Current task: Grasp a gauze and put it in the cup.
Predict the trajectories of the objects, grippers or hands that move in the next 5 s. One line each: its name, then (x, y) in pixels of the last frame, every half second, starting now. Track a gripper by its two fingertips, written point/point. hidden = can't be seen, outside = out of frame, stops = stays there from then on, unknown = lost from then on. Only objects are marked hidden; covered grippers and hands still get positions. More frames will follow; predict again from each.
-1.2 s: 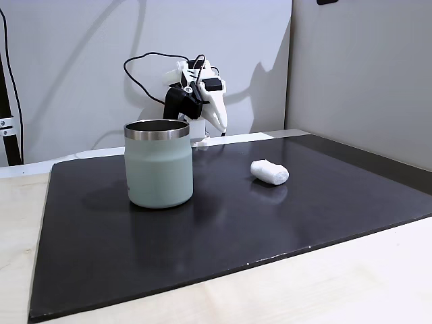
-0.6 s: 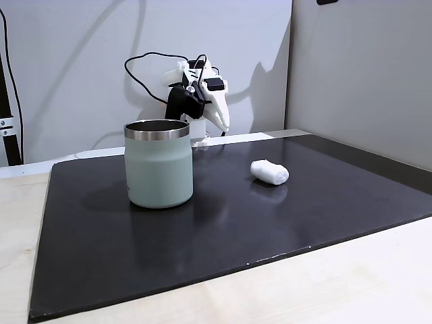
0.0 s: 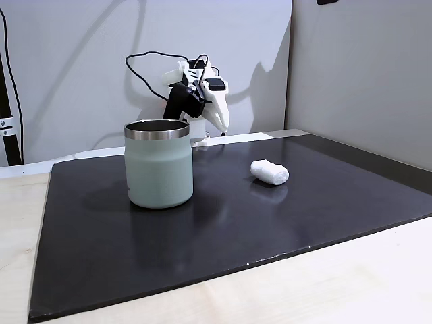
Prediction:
white gauze roll: (269, 172) (269, 172) (269, 172) (269, 172) (269, 172) (268, 172) (266, 171) (250, 139) (210, 66) (167, 39) (142, 64)
white robot gripper: (224, 132)/(227, 132) (223, 110)/(229, 105) (226, 121)/(250, 117) (231, 136)/(271, 134) (246, 159)/(283, 157) (254, 173)/(281, 170) (255, 174)/(276, 172) (240, 144)/(262, 141) (203, 75)/(223, 72) (167, 52)/(180, 50) (143, 75)/(151, 74)

